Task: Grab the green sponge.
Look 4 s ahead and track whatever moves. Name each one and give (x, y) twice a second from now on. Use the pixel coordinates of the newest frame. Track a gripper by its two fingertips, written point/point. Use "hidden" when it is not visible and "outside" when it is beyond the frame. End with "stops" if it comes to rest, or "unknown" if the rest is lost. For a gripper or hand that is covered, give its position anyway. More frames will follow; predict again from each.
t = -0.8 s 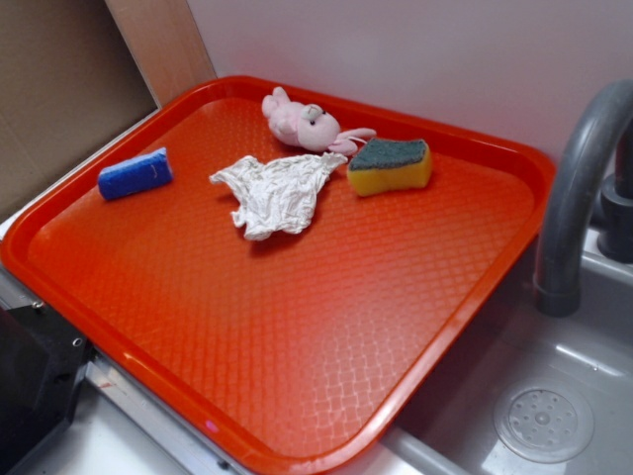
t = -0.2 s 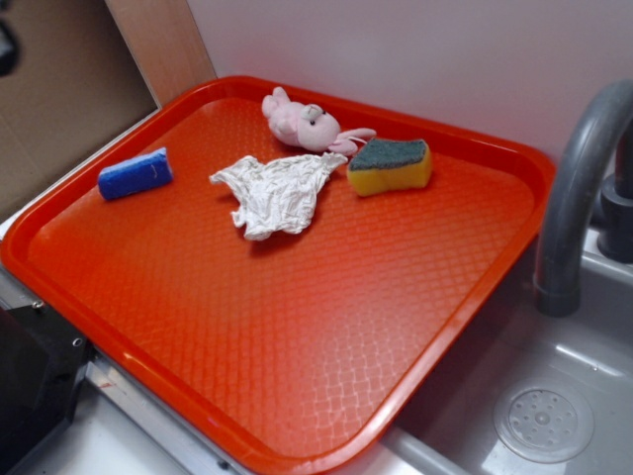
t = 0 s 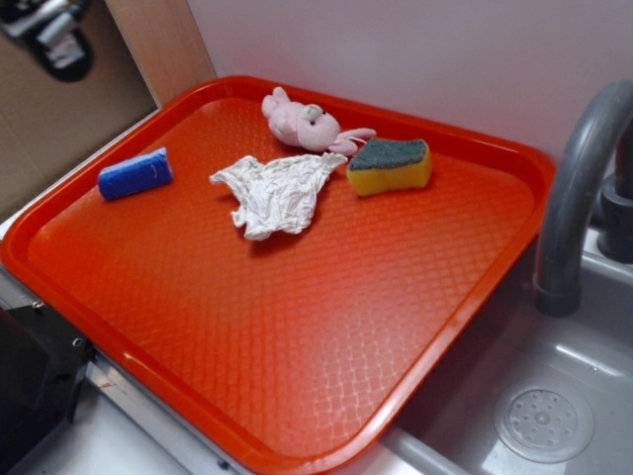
yellow sponge with green top: (390, 166) (390, 166) (390, 166) (390, 166) (387, 166) (391, 166) (383, 164) (312, 89) (179, 36)
robot's right gripper: (44, 11)/(79, 32) outside/(240, 20) (343, 9)/(368, 64) (407, 85)/(424, 136) (403, 119)/(416, 175) (401, 137)/(413, 191) (400, 139)/(411, 176) (324, 51)/(342, 85) (183, 16)/(215, 39)

